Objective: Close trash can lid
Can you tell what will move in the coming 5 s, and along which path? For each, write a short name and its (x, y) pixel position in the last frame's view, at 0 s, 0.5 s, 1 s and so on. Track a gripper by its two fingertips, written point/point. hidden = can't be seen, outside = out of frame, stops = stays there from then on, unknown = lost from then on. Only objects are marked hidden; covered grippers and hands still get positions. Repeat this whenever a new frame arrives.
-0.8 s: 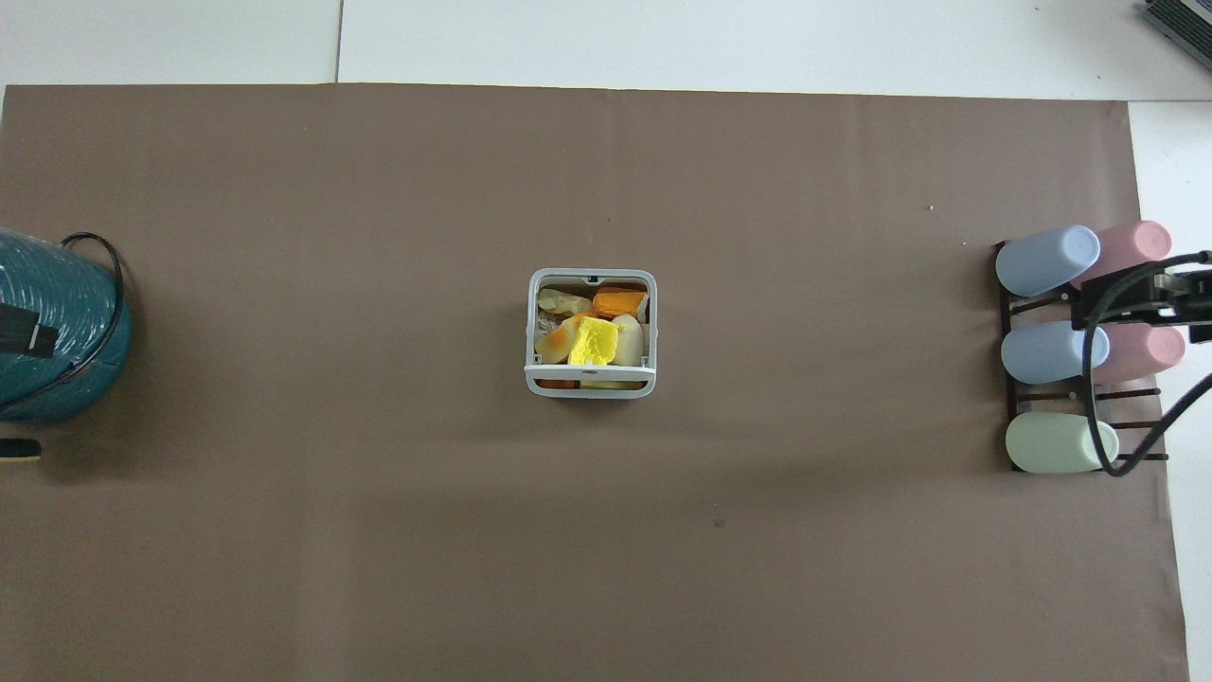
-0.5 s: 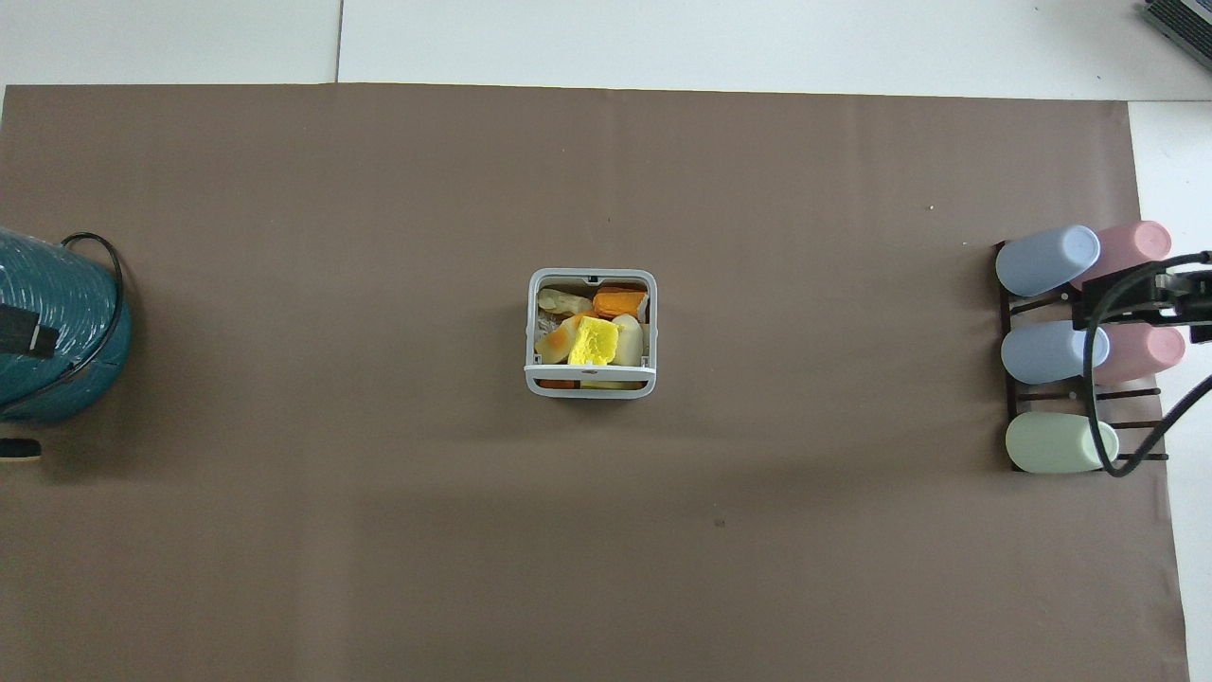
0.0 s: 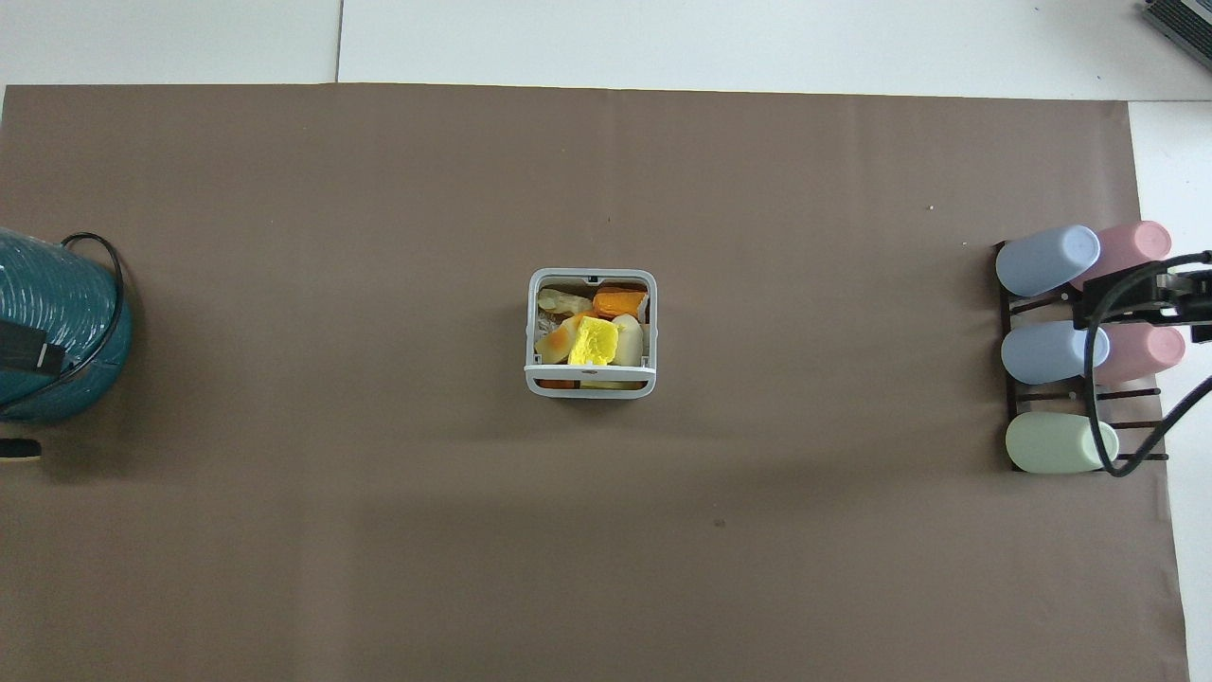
white trash can lid: (591, 375) (591, 375) (591, 375) (591, 375) (591, 375) (591, 375) (591, 375) (591, 365) (591, 348) (591, 333) (591, 333)
robot's left gripper: (47, 358)/outside (103, 360)/outside (274, 377)/(161, 342) (443, 382)/(341, 355) (532, 399)/(448, 382) (567, 400)/(562, 400) (578, 398)/(576, 398) (592, 372)/(591, 372) (604, 335)/(603, 335) (605, 316)/(604, 316) (606, 315)/(604, 315)

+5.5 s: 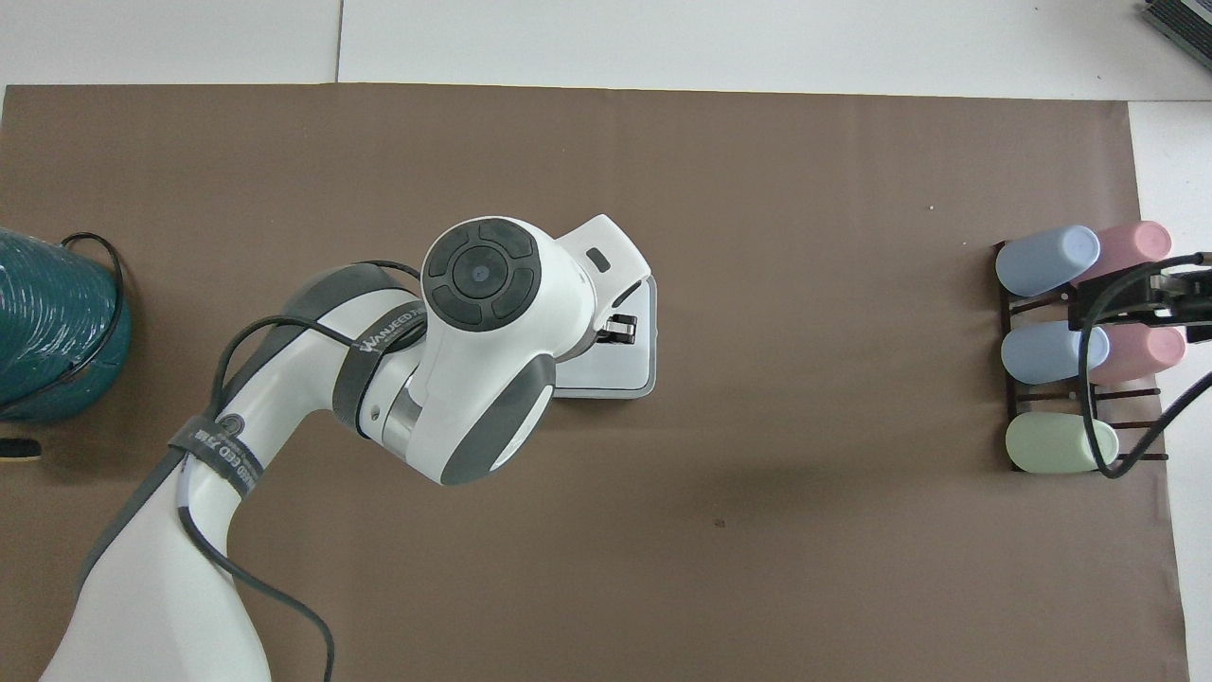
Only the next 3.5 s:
robot's left gripper: (588, 329)/(586, 329) (465, 334)/(464, 334) (355, 324)/(299, 319) (296, 324)/(197, 317) (192, 316)/(89, 309) (121, 321)/(12, 321) (102, 328)/outside (99, 325)/outside

